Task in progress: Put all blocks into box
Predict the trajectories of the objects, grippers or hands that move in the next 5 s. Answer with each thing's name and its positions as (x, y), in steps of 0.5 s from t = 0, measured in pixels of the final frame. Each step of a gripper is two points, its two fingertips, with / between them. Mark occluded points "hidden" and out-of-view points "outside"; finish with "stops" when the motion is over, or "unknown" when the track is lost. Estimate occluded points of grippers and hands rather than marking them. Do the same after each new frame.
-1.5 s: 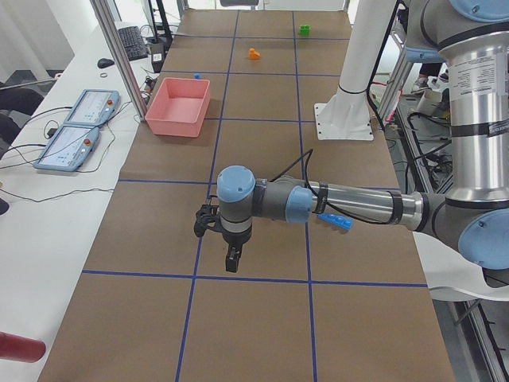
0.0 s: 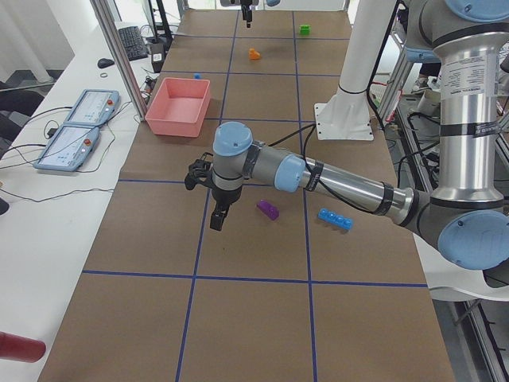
orange block: (254, 54) (254, 54) (254, 54) (253, 54) (249, 47) (244, 41) (234, 34) (222, 26) (215, 23) stops
robot's left gripper: (218, 228)/(228, 205) (219, 230)/(229, 206) (219, 230)/(229, 206) (218, 229)/(229, 206) (219, 226)/(229, 202) (224, 219)/(234, 196) (245, 204)/(256, 184) (257, 202)/(270, 186) (258, 214)/(270, 198) (260, 217)/(272, 201) (263, 215)/(272, 202)
robot's right gripper: (249, 27)/(245, 20) (249, 45)/(246, 37) (252, 53)/(249, 45) (256, 57)/(253, 50) (255, 57)/(254, 54) (246, 45)/(245, 42) (233, 30)/(232, 28) (220, 23)/(220, 21) (215, 27)/(215, 26) stops

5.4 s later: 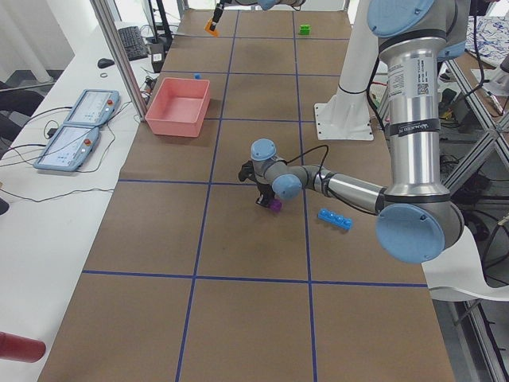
orange block: (211, 28) (200, 50) (183, 71) (182, 90) (180, 109) (180, 115) stops
purple block: (271, 203) (275, 188) (272, 178) (257, 150) (242, 122) (222, 93) (206, 89) (193, 92) (181, 95) stops
robot's left gripper: (268, 206)/(272, 200) (272, 191)/(275, 184) (269, 181)/(273, 174) (262, 164)/(265, 156) (248, 128)/(249, 120) (224, 98)/(223, 89) (205, 83)/(202, 76) (188, 89)/(184, 83) (184, 100)/(180, 95) stops
robot's right gripper: (211, 32)/(211, 31) (200, 55)/(200, 52) (184, 75)/(184, 72) (179, 88)/(180, 84) (177, 83)/(178, 76) (189, 61)/(187, 52) (203, 53)/(198, 45) (206, 58)/(200, 50) (201, 70)/(197, 62) (198, 78)/(194, 69) (198, 83)/(195, 73)

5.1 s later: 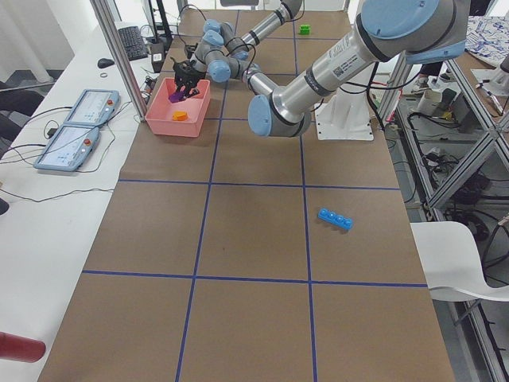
purple block: (178, 95) (183, 105) (187, 114) (190, 120) stops
small blue block: hidden hidden hidden hidden hidden (178, 76) (180, 83) (187, 98) (192, 107) stops
robot's left gripper: (181, 101)/(177, 95) (181, 101)/(175, 94) (191, 94)/(179, 80) (208, 89)/(198, 77) (229, 111)/(224, 99) (246, 135)/(246, 122) (265, 156)/(270, 141) (286, 179)/(290, 162) (304, 201)/(308, 183) (315, 213)/(321, 196) (324, 219)/(331, 203)
robot's right gripper: (198, 84)/(195, 74) (198, 85)/(196, 78) (195, 83)/(194, 79) (184, 67)/(183, 64) (175, 59)/(175, 57) (176, 75)/(176, 72) (178, 87)/(179, 83) (177, 89)/(178, 82) (177, 83)/(179, 75) (181, 70)/(183, 63) (186, 54)/(188, 47)

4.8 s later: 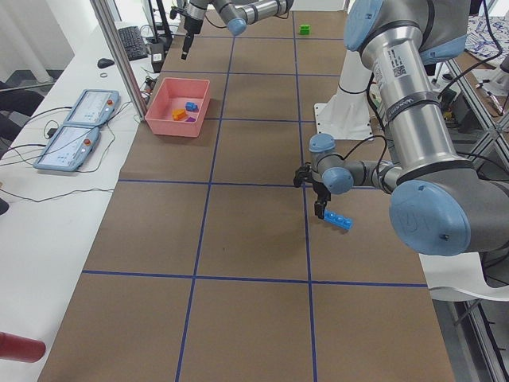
long blue block: (335, 219) (335, 219) (335, 219) (335, 217) (334, 196) (333, 175) (316, 158) (296, 142) (276, 126) (264, 112) (251, 97)
robot's left gripper: (321, 218)/(328, 201) (327, 221)/(335, 205) (332, 224)/(340, 208) (335, 223)/(340, 212) (337, 214)/(340, 208) (336, 183)/(338, 176) (317, 159)/(318, 152) (298, 144)/(299, 136) (279, 134)/(280, 127) (271, 131)/(272, 124) (256, 110)/(257, 103)
robot's right gripper: (184, 60)/(186, 54) (191, 46)/(193, 39) (202, 31)/(202, 25) (205, 23)/(204, 17) (208, 14)/(206, 9) (220, 13)/(217, 7) (240, 23)/(238, 16) (258, 30)/(256, 23) (280, 29)/(277, 21) (295, 27)/(292, 19) (300, 29)/(297, 22)

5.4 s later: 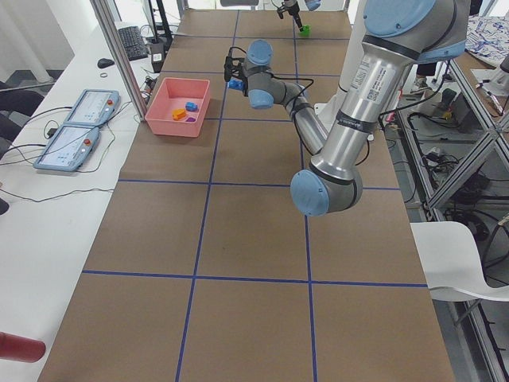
long blue block: (242, 86) (227, 71) (213, 57) (202, 47) (196, 44) (185, 64) (185, 84) (188, 103) (190, 114) stops
green block: (305, 30) (305, 30) (305, 30) (305, 30) (305, 24) (289, 16) (274, 9) (260, 4) (244, 4) (226, 12) (208, 22)
robot's left gripper: (245, 92)/(246, 84) (232, 75)/(232, 68) (216, 63)/(217, 56) (207, 53)/(206, 45) (200, 48)/(198, 41) (187, 68)/(183, 61) (182, 87)/(177, 81) (198, 96)/(188, 85) (209, 88)/(196, 75) (214, 87)/(200, 74) (226, 101)/(214, 88)
robot's right gripper: (302, 30)/(300, 23) (305, 32)/(303, 26) (305, 34)/(303, 28) (306, 33)/(305, 30) (305, 26)/(304, 24) (289, 18)/(289, 15) (271, 7)/(271, 5) (255, 2)/outside outside (221, 4)/(220, 2) (206, 26)/(206, 24)

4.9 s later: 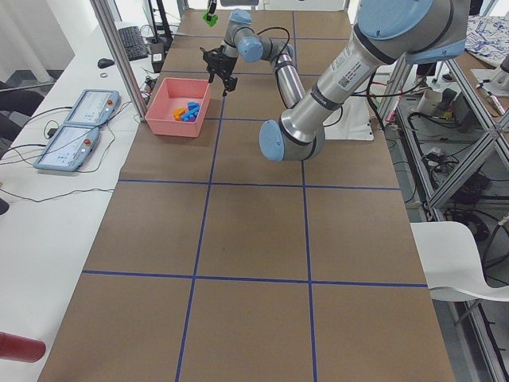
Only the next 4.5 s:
green block: (210, 19) (198, 42) (185, 64) (175, 85) (180, 90) (186, 95) (191, 99) stops
robot's left gripper: (224, 97)/(212, 85) (239, 122)/(233, 109) (243, 143)/(240, 129) (243, 153)/(242, 139) (237, 166)/(240, 151) (230, 180)/(238, 164) (223, 201)/(236, 182) (233, 231)/(245, 209) (238, 242)/(247, 217) (244, 258)/(251, 232)
robot's right gripper: (208, 22)/(208, 20) (196, 51)/(196, 48) (179, 75)/(179, 71) (173, 88)/(173, 83) (175, 79)/(177, 70) (187, 47)/(187, 37) (202, 22)/(200, 14) (225, 14)/(222, 7) (240, 11)/(238, 4) (253, 4)/outside

